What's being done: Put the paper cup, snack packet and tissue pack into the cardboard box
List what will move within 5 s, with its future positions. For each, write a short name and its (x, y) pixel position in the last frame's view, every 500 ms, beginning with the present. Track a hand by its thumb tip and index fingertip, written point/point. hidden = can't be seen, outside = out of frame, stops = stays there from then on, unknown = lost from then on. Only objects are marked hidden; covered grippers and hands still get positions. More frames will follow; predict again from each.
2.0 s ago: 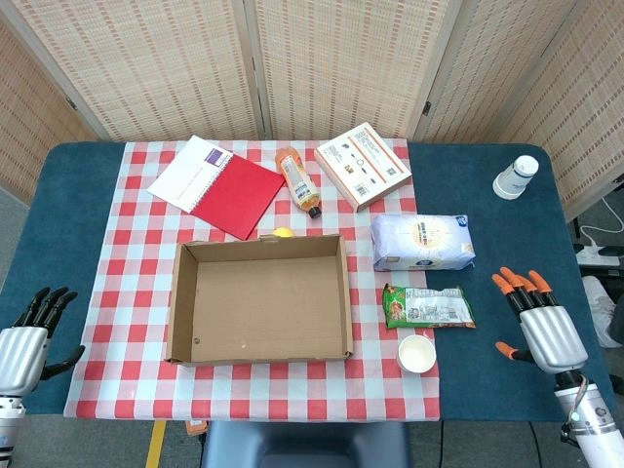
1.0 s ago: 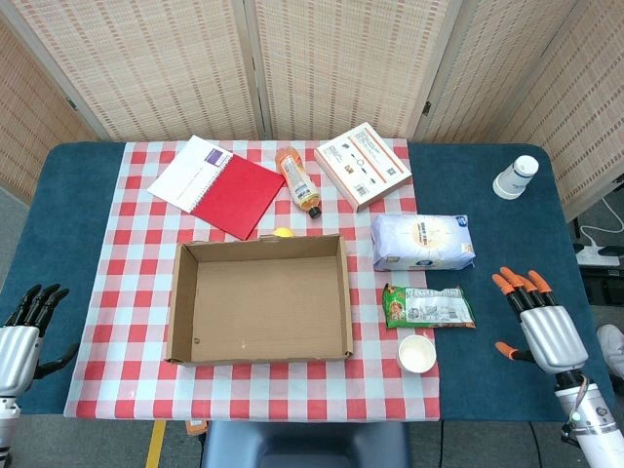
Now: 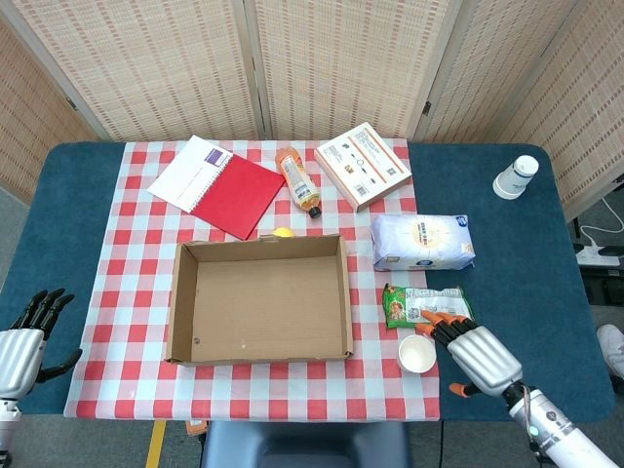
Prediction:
white paper cup: (416, 354) (416, 354) (416, 354) (416, 354) (416, 354) (415, 355) (415, 351) (419, 339) (394, 314) (326, 292) (273, 288)
left robot hand: (80, 350)/(73, 295) (77, 346)/(66, 292) (78, 346)/(67, 292) (76, 346)/(65, 291) (78, 346)/(67, 292) (78, 346)/(67, 292) (78, 346)/(67, 292) (77, 346)/(66, 292) (79, 347)/(69, 292) (77, 346)/(67, 291) (72, 345)/(61, 290)
right robot hand: (450, 387)/(416, 326) (434, 384)/(399, 327) (428, 383)/(394, 327) (420, 381)/(390, 329) (419, 377)/(394, 332) (416, 375)/(396, 337) (416, 369)/(400, 336) (420, 359)/(405, 324) (398, 336)/(379, 297) (332, 313)/(309, 275) (281, 309)/(254, 268)

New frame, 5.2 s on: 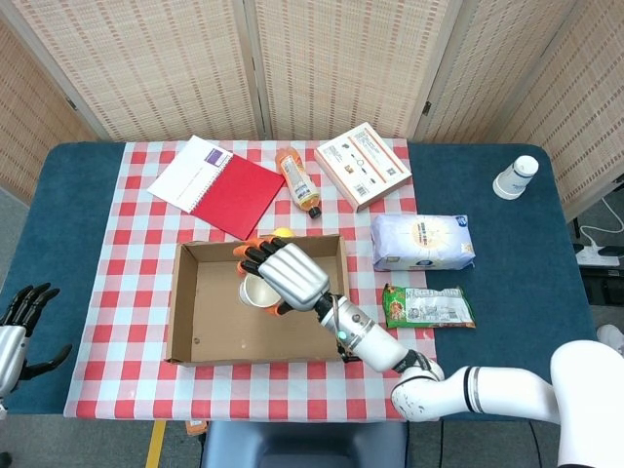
white paper cup: (260, 290) (259, 303) stops
green snack packet: (428, 307) (428, 307) (428, 307) (428, 307) (428, 307) (428, 307) (428, 307) (432, 314) (434, 317) (419, 304) (359, 280)
right robot hand: (268, 310)/(239, 267) (285, 300)/(242, 237) (377, 292)/(345, 225) (440, 324)/(415, 259) (448, 334)/(427, 277) (443, 337)/(426, 287) (431, 334)/(419, 289) (432, 333)/(426, 299) (434, 331)/(432, 307) (423, 318)/(422, 300) (366, 295)/(364, 277)

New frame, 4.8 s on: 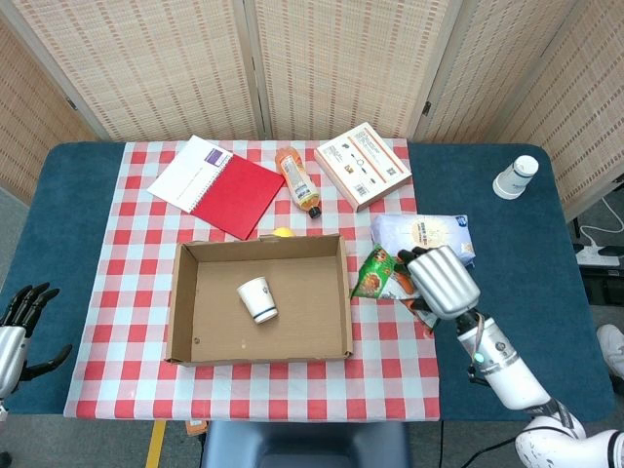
white paper cup: (257, 299) (257, 299) (246, 304) stops
green snack packet: (398, 287) (300, 270) (286, 308) (280, 323) stops
pale blue tissue pack: (422, 242) (422, 242) (422, 242) (422, 242) (422, 242) (422, 242) (422, 242) (422, 242) (422, 243) (415, 222) (343, 224)
right robot hand: (405, 301)/(404, 284) (308, 285)/(304, 267) (291, 299)/(260, 247) (330, 286)/(296, 218) (400, 273)/(376, 205) (434, 261)/(417, 198) (434, 264)/(418, 208) (426, 268)/(413, 212) (426, 262)/(416, 218) (422, 246)/(412, 197) (358, 251)/(334, 199)

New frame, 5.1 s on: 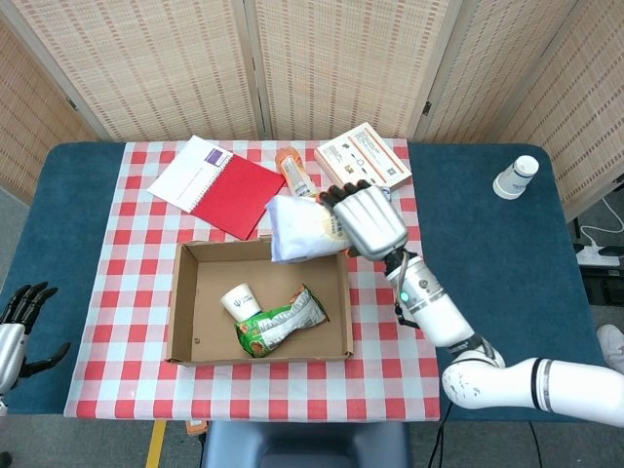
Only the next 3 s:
pale blue tissue pack: (329, 224) (276, 275) (273, 289) (280, 284) stops
right robot hand: (345, 253)/(319, 199) (301, 295)/(263, 245) (296, 310)/(261, 262) (296, 303)/(251, 240) (433, 265)/(422, 199) (525, 292)/(528, 248) (543, 311)/(551, 268)

